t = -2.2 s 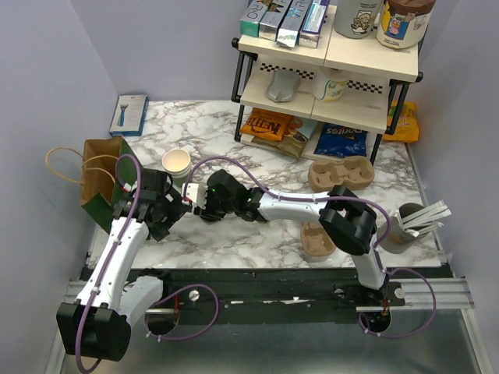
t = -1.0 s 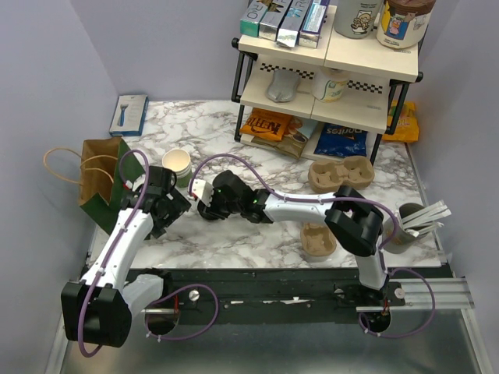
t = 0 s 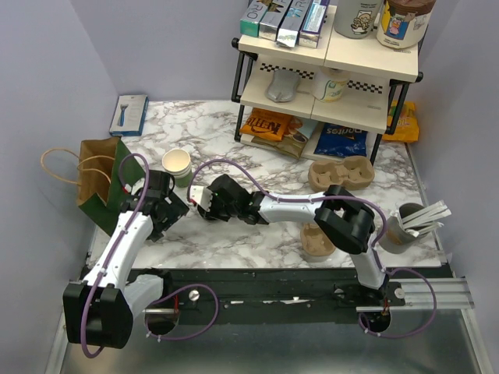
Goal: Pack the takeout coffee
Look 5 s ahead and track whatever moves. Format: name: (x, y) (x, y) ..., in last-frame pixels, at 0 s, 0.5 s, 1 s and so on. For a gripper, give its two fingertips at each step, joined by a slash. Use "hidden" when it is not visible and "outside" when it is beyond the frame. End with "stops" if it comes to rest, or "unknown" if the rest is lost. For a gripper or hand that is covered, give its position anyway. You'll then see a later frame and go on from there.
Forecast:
black cup lid: (211, 206) (210, 207) (213, 195) (213, 188) (212, 189) (210, 189) (208, 187) (207, 189) (209, 194) (209, 196) (208, 200)
robot's left gripper: (163, 233)/(182, 214) (164, 230)/(184, 212) (173, 222)/(191, 204) (191, 211)/(201, 196) (193, 208)/(201, 194) (192, 203)/(201, 189) (194, 204)/(202, 191) (195, 204)/(203, 191) (202, 203)/(205, 197) (202, 201)/(203, 198) (196, 210)/(203, 197)
robot's right gripper: (209, 214)/(210, 210) (209, 212)/(209, 212) (209, 200)/(209, 200) (211, 203)/(211, 203) (210, 199)/(210, 199) (208, 199)/(208, 199) (206, 196)/(206, 196) (205, 198)/(205, 198) (208, 205)/(208, 205) (206, 205)/(206, 205) (206, 210)/(206, 210)

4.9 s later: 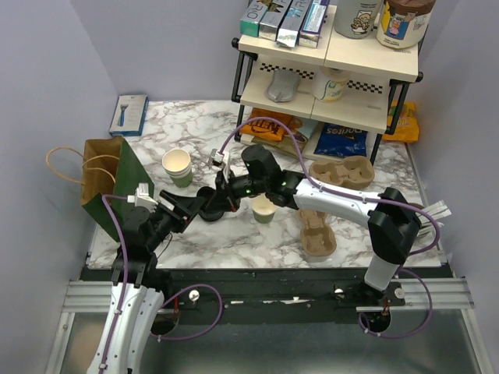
black cup lid: (208, 199) (210, 207) (211, 207) (211, 207) (211, 209) (209, 215) (212, 212) stops
robot's left gripper: (197, 209)/(203, 197) (190, 215)/(199, 197) (186, 222)/(195, 202) (185, 223)/(195, 203) (185, 223)/(195, 203) (185, 225)/(195, 205) (190, 237)/(197, 221) (192, 234)/(197, 217) stops
robot's right gripper: (206, 209)/(206, 209) (211, 219)/(211, 219) (211, 221)/(211, 220) (207, 219)/(208, 216) stops

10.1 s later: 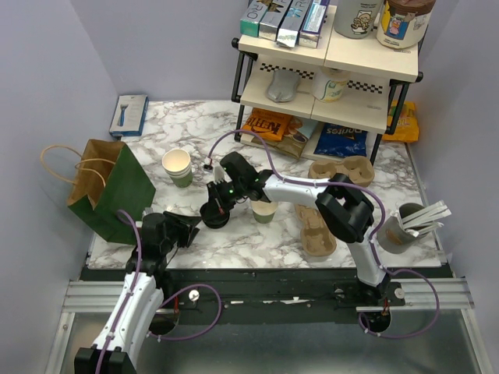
robot's right gripper: (205, 218)/(205, 218) (199, 212)/(199, 212) (206, 209)/(209, 207) (209, 209)/(214, 205) (210, 215)/(216, 209) (210, 219)/(218, 210) (211, 216)/(216, 212) (214, 212)/(214, 212) (208, 212)/(210, 211) (203, 214)/(205, 211) (204, 215)/(206, 213)

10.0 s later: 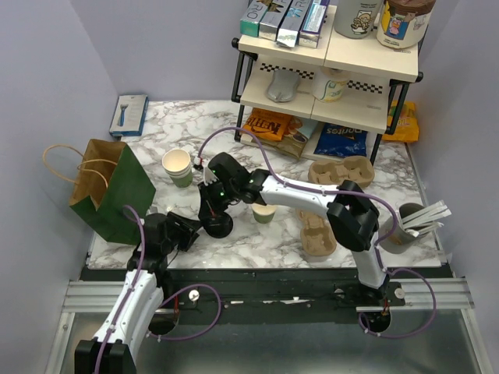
robot's right gripper: (199, 218)/(199, 218) (204, 221)/(206, 220) (206, 226)/(210, 223) (207, 224)/(210, 222) (208, 227)/(211, 224) (210, 227)/(210, 227) (210, 227)/(210, 227) (210, 226)/(210, 226) (209, 225)/(209, 225) (204, 218)/(204, 218) (212, 220)/(212, 220)

